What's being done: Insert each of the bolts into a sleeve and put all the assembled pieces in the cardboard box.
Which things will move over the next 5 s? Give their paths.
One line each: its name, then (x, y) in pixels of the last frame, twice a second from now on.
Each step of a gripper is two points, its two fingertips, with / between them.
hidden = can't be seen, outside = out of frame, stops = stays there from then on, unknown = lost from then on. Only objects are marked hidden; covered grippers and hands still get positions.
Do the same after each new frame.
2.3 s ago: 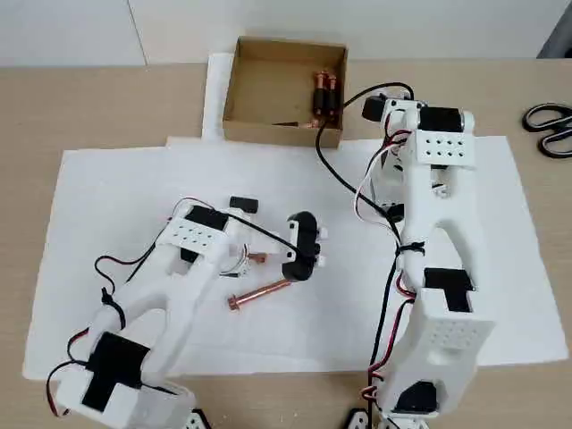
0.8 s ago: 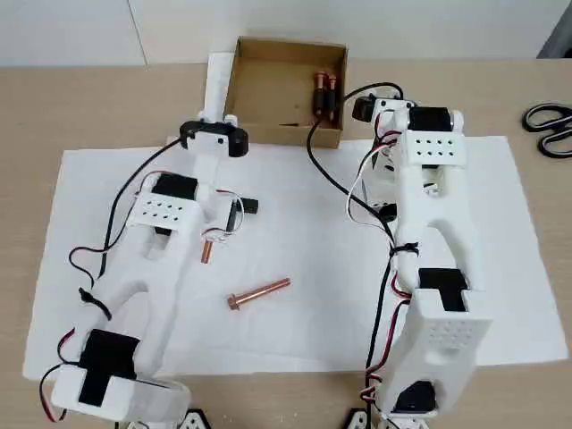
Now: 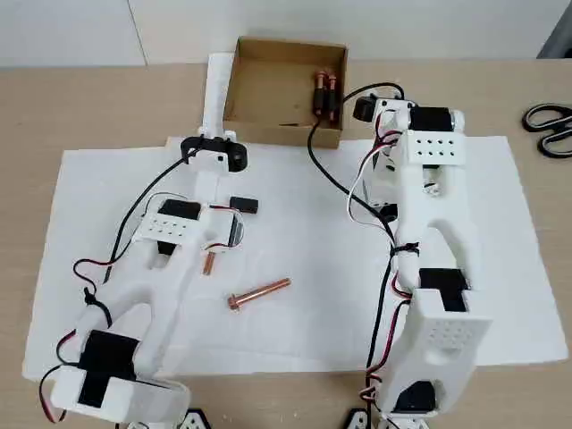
copper bolt: (214, 247) (211, 239) (209, 231) (203, 209) (193, 176) (183, 186) (180, 198) (184, 193) (190, 194) (231, 169) (263, 150)
black sleeve: hidden hidden hidden hidden (420, 164) (413, 204) (411, 218) (409, 222) (405, 223) (359, 224) (351, 226)
left gripper: (211, 237)/(220, 240) (209, 229)/(218, 231) (207, 220)/(216, 223) (201, 197)/(210, 200) (189, 162)/(200, 164) (179, 166)/(191, 168) (177, 175)/(190, 177) (181, 170)/(194, 172) (187, 171)/(199, 172) (231, 142)/(244, 144) (261, 126)/(276, 127)
right gripper: (380, 185)/(396, 186) (380, 184)/(396, 185) (381, 184)/(397, 185) (391, 176)/(409, 176) (409, 170)/(431, 168) (401, 209)/(424, 207) (398, 219)/(421, 217) (396, 223)/(420, 220) (393, 224)/(416, 222) (347, 224)/(370, 220) (338, 224)/(361, 220)

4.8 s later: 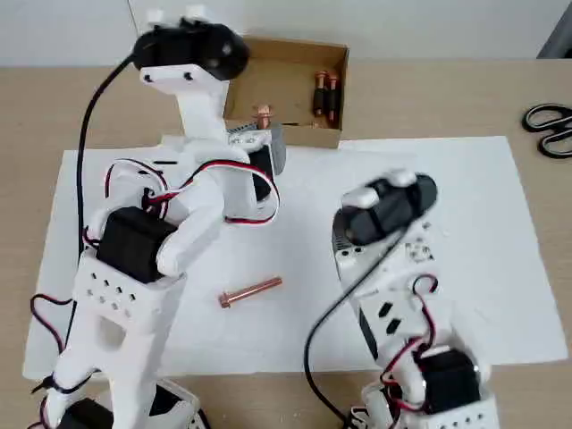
copper bolt: (256, 149) (273, 152) (262, 169) (283, 176) (297, 189) (302, 192) (307, 194) stops
black sleeve: (351, 224) (349, 230) (335, 237) (307, 248) (310, 247) hidden hidden hidden hidden hidden hidden
left gripper: (255, 123)/(269, 125) (271, 131)/(286, 130) (255, 154)/(271, 152) (275, 162)/(292, 161) (289, 177)/(307, 179) (295, 179)/(313, 180) (299, 181)/(317, 182) stops
right gripper: (339, 218)/(362, 215) (337, 233)/(360, 228) (323, 240)/(346, 234) (297, 255)/(318, 246) stops

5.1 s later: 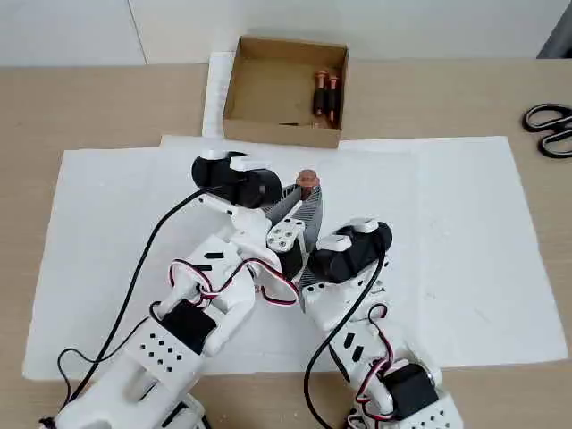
copper bolt: (306, 199) (307, 200) (308, 209) (307, 216) (306, 223) (305, 230) (304, 234) (304, 236) (306, 239) (309, 243) (310, 247)
left gripper: (299, 186)/(316, 187) (299, 187)/(317, 188) (300, 197)/(318, 198) (299, 205)/(317, 206) (298, 213)/(316, 215) (297, 221)/(315, 223) (295, 224)/(314, 227) (294, 224)/(314, 229) (292, 225)/(315, 232) (290, 230)/(316, 236) (284, 236)/(311, 245)

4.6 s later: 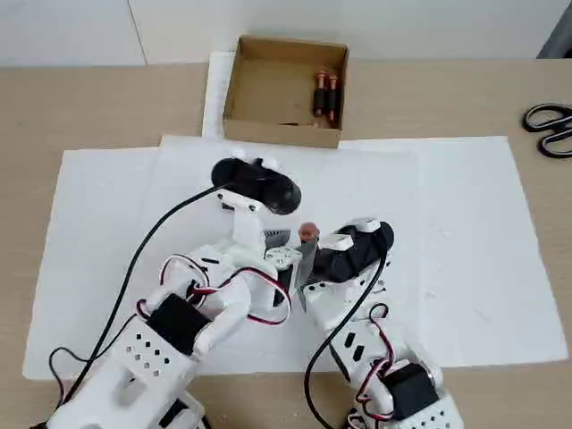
copper bolt: (309, 244) (310, 248) (323, 244) (340, 234) (357, 224) (360, 208) (358, 199) (354, 178) (348, 146) (331, 121) (307, 100)
black sleeve: (310, 248) (310, 248) (323, 246) (340, 236) (357, 227) (360, 211) (359, 203) (355, 183) (348, 150) (331, 122) (307, 99)
left gripper: (290, 231)/(316, 237) (282, 237)/(309, 248) (230, 225)/(259, 231) (221, 227)/(250, 233) (213, 230)/(241, 235) (213, 230)/(241, 235) (213, 230)/(241, 235) (213, 230)/(241, 235) (213, 231)/(241, 236) (209, 231)/(237, 236) (203, 231)/(231, 235)
right gripper: (300, 253)/(322, 244) (300, 253)/(322, 244) (311, 248)/(333, 241) (328, 238)/(350, 232) (345, 229)/(367, 223) (346, 207)/(370, 203) (345, 200)/(368, 196) (342, 183)/(365, 178) (336, 154)/(358, 148) (321, 128)/(341, 122) (299, 102)/(316, 98)

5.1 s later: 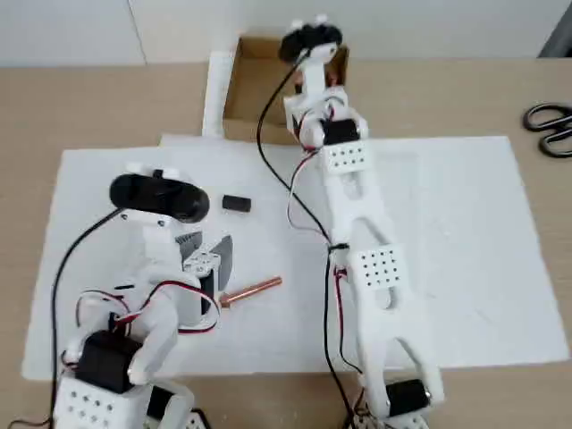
copper bolt: (302, 96) (298, 97) hidden hidden (305, 107) stops
left gripper: (202, 231)/(230, 235) (200, 231)/(228, 235) (197, 231)/(225, 233) (129, 263)/(154, 267) (61, 295)/(82, 301) (34, 308)/(54, 315) (34, 308)/(54, 315) (80, 273)/(105, 275) (136, 244)/(165, 245) (203, 267)/(226, 279) (226, 285)/(243, 302)
right gripper: (294, 97)/(311, 93) (286, 95)/(309, 89) (284, 86)/(313, 80) (261, 139)/(283, 126) (238, 192)/(253, 173) (230, 212)/(240, 193) (233, 211)/(239, 197) (288, 182)/(299, 171) (339, 161)/(355, 155) (361, 167)/(378, 164) (366, 167)/(383, 164)

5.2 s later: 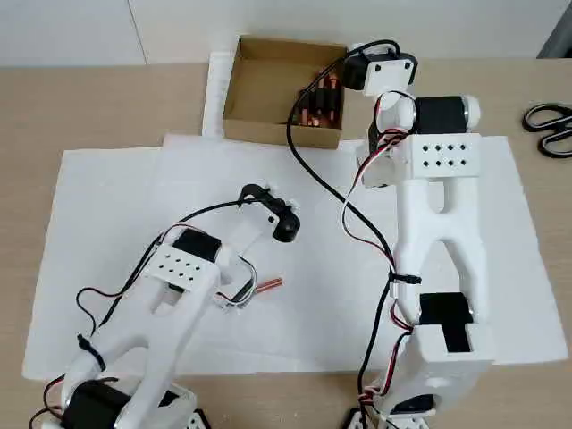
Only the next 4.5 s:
copper bolt: (249, 292) (250, 288) (254, 285) (234, 256) (227, 225) (249, 203) (252, 212) (262, 211) stops
left gripper: (229, 286)/(245, 303) (237, 286)/(247, 297) (244, 285)/(250, 293) (224, 254)/(228, 263) (217, 221)/(218, 231) (237, 198)/(237, 208) (238, 200)/(240, 214) (221, 164)/(240, 181) (199, 151)/(225, 160) (200, 139)/(231, 143)
right gripper: (366, 167)/(383, 164) (366, 167)/(383, 164) (366, 167)/(383, 164) (366, 167)/(383, 164) (366, 167)/(383, 164) (366, 167)/(383, 164) (366, 167)/(383, 164) (366, 167)/(383, 164) (374, 167)/(391, 164) (387, 165)/(404, 164)

